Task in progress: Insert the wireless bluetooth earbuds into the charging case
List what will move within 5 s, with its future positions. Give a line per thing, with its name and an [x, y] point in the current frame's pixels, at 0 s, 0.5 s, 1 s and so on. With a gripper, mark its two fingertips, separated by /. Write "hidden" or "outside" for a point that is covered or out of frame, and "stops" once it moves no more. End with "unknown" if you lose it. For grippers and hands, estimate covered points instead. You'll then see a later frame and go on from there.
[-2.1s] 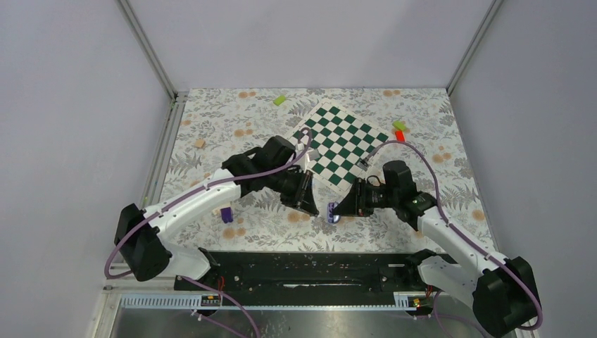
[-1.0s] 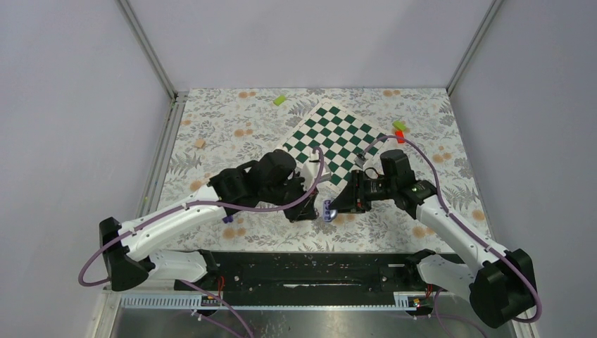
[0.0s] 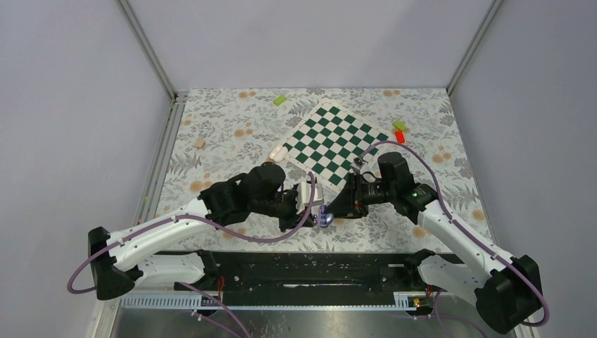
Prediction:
robot's right gripper: [326, 211]/[328, 214] [324, 210]/[327, 213] [326, 212]/[329, 216] [320, 215]/[322, 219] [316, 217]/[319, 221] stops

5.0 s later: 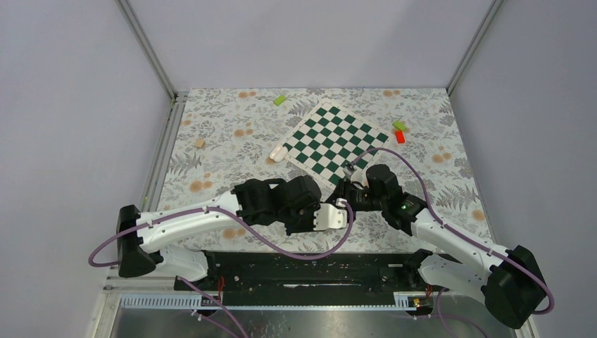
purple earbud charging case: hidden hidden hidden hidden hidden [314, 226] [321, 233] stops
robot's left gripper: [309, 222]/[309, 228] [310, 220]/[310, 226] [308, 222]/[308, 228] [309, 221]/[310, 228] [311, 219]/[311, 226] [301, 217]/[303, 223] [274, 212]/[287, 220] [268, 227]/[278, 230] [271, 234]/[277, 236] stops
robot's right gripper: [314, 214]/[316, 217] [313, 214]/[316, 217] [313, 214]/[316, 217] [313, 215]/[316, 218] [313, 215]/[316, 218] [315, 220]/[318, 223] [320, 227]/[324, 230] stops

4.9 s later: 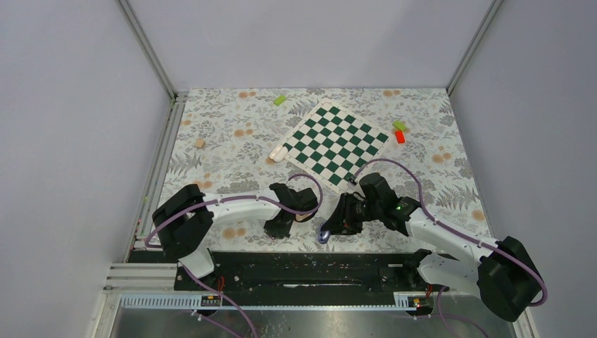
robot's left gripper: [273, 235]/[274, 236] [286, 205]/[287, 205] [283, 178]/[284, 179] [247, 195]/[254, 194] [245, 198]/[252, 197] [244, 194]/[252, 194] [244, 192]/[248, 192] [244, 192]/[247, 192] [250, 184]/[250, 184] [237, 189]/[252, 186] [237, 193]/[249, 188]

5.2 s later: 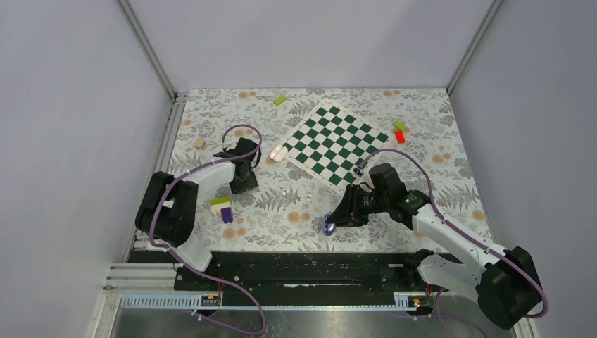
purple earbud charging case: [329, 226] [330, 227] [330, 227] [327, 222] [326, 214] [321, 212] [317, 212] [316, 210] stops
second small earbud: hidden hidden hidden hidden [295, 201] [301, 206] [307, 210] [309, 210] [311, 209] hidden hidden
robot's left gripper: [241, 191]/[250, 188] [246, 189]/[251, 187] [249, 190]/[253, 189] [277, 194]/[282, 195] [289, 195]/[293, 196] [300, 201]/[303, 203] [305, 208]/[307, 211] [308, 210]/[310, 214] stops
robot's right gripper: [328, 221]/[332, 223] [329, 222]/[332, 224] [329, 222]/[332, 224] [325, 217]/[329, 219] [326, 211]/[329, 212] [318, 209]/[321, 212] [317, 207]/[320, 209] [317, 204]/[319, 208] stops

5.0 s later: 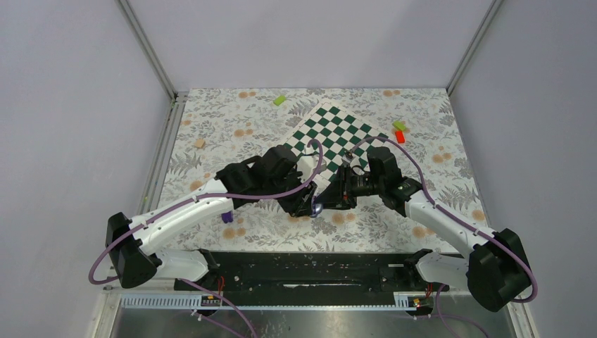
purple earbud charging case: [315, 207] [315, 207] [315, 206] [314, 206] [314, 205] [314, 204] [315, 202] [315, 194] [316, 189] stops
robot's left gripper: [307, 207]/[312, 213] [307, 207]/[312, 213] [308, 205]/[312, 210] [307, 206]/[310, 211] [307, 205]/[311, 211] [308, 205]/[312, 211] [308, 202]/[312, 209] [308, 192]/[313, 199] [308, 186]/[314, 194] stops
robot's right gripper: [316, 201]/[318, 205] [315, 201]/[318, 205] [315, 200]/[317, 203] [314, 199]/[316, 203] [314, 197]/[316, 201] [314, 198]/[316, 201] [313, 196]/[315, 200] [313, 187]/[315, 191] stops

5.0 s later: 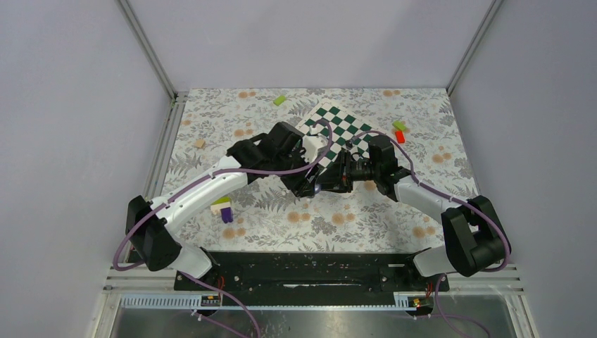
robot's left gripper: [306, 184]/[314, 194] [306, 179]/[316, 191] [289, 171]/[304, 173] [298, 191]/[311, 182] [305, 190]/[316, 180] [306, 193]/[317, 183] stops

